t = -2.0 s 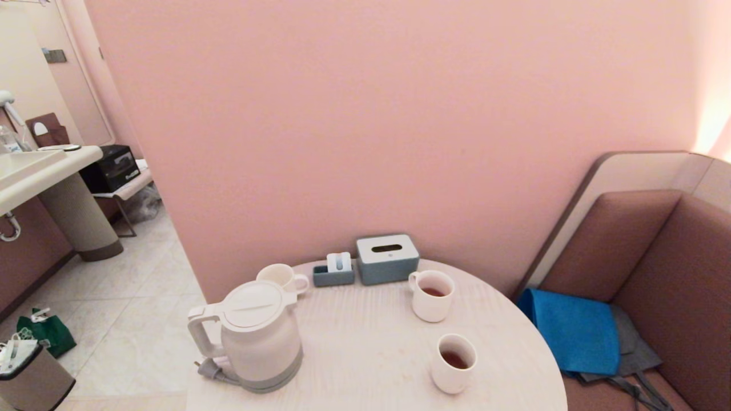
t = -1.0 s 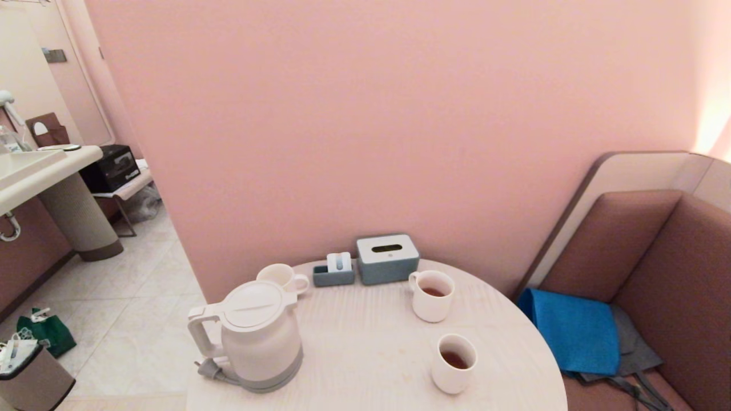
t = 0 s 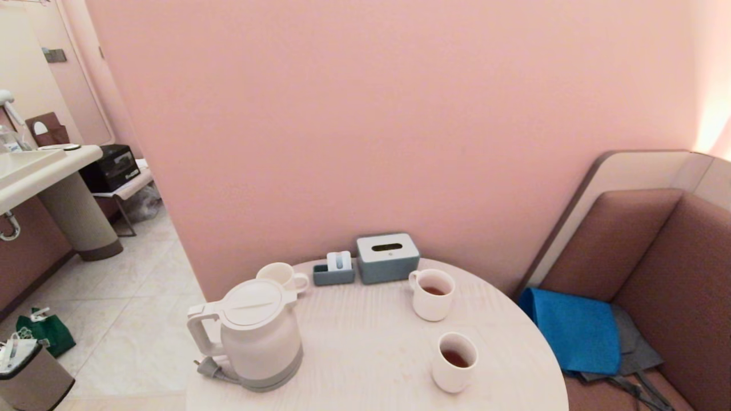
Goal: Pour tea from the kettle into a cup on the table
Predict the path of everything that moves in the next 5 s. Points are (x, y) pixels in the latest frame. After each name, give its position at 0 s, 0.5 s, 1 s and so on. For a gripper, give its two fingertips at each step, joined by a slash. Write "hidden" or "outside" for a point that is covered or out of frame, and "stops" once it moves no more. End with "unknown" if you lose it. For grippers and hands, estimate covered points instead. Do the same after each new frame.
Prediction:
white cup: (455, 362) (458, 350) (465, 332) (472, 312) (474, 305) stops
robot's right gripper: outside outside outside outside outside outside outside (617, 240)/(618, 240) (539, 299)/(540, 298) (521, 341)/(523, 340) (486, 355)/(512, 343)

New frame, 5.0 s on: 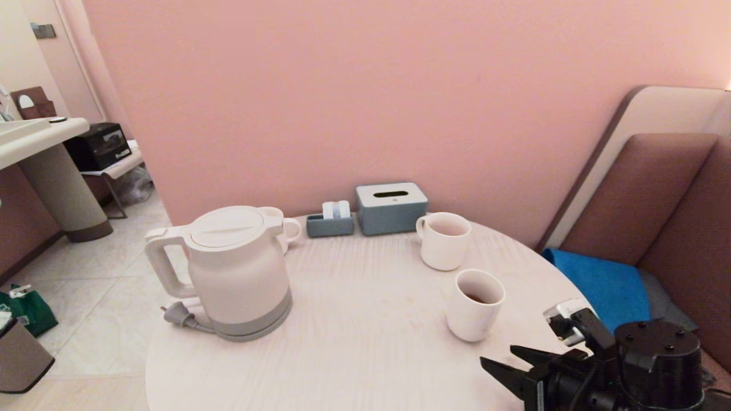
white cup: (474, 305) (474, 305) (474, 305) (474, 305) (475, 304) (478, 302) (497, 292) (519, 275) (533, 232) (519, 202) (501, 197)
robot's right gripper: (486, 355)/(512, 343) (462, 342)/(501, 327) (457, 325)/(502, 313) (453, 311)/(501, 299) (447, 301)/(495, 290) (450, 296)/(485, 288) (455, 293)/(489, 286) (493, 272)/(530, 267) (512, 230)/(550, 224) (500, 197)/(535, 184) (481, 202)/(512, 184)

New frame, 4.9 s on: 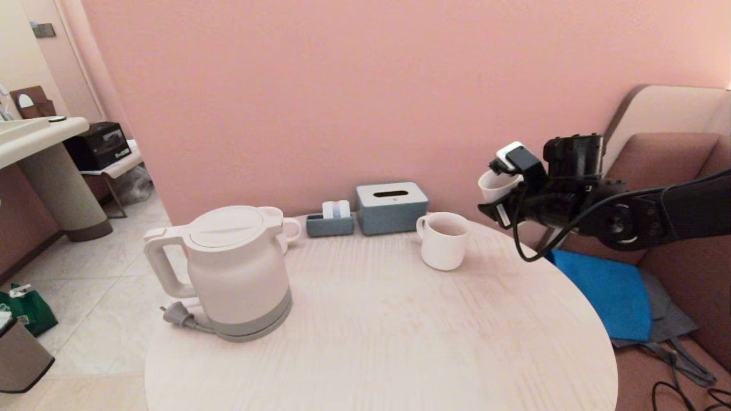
white cup: (503, 198) (495, 196) (488, 195) (485, 187) (483, 178) (484, 171) (481, 166) (480, 165) (491, 175) (521, 193) (551, 265)
robot's right gripper: (486, 200)/(517, 184) (479, 200)/(506, 178) (480, 199)/(501, 170) (485, 196)/(498, 163) (486, 186)/(493, 152) (487, 176)/(490, 142) (487, 163)/(486, 130) (482, 167)/(482, 133) (485, 181)/(506, 149) (494, 188)/(532, 180) (513, 257)/(550, 255)

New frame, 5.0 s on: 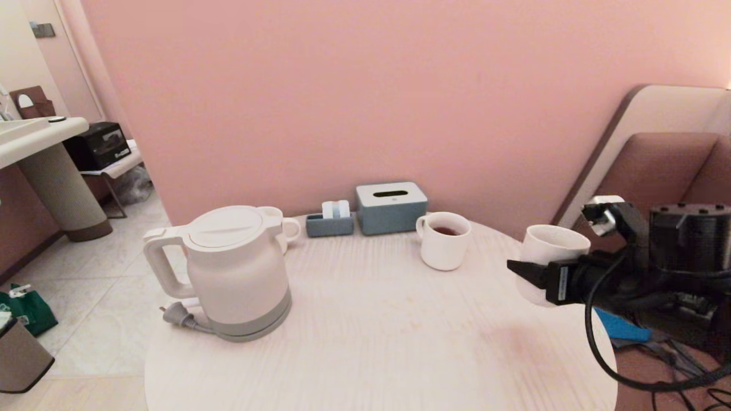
white cup: (551, 265) (516, 284) (498, 304) (496, 308) stops
robot's right gripper: (513, 257)/(550, 255) (482, 273)/(519, 272) (469, 296)/(506, 293) (464, 296)/(506, 291) (465, 306)/(513, 298) (479, 329)/(532, 317) (519, 361)/(577, 343) (610, 378)/(690, 374) (722, 378)/outside (703, 293)/(703, 293) outside

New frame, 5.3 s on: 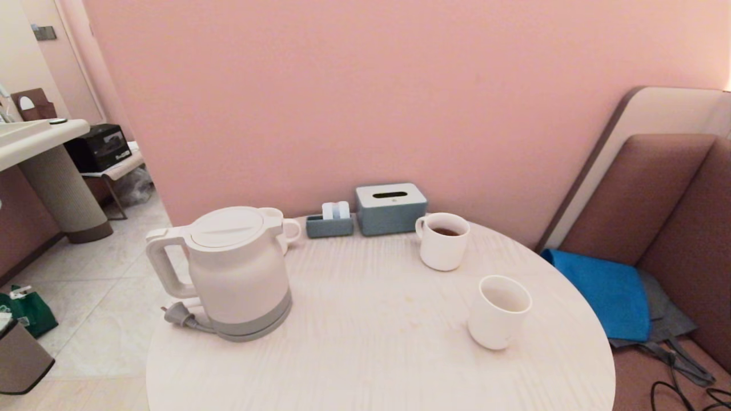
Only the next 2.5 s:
white cup: (499, 312) (499, 312) (499, 312) (492, 330) (482, 351) (477, 363)

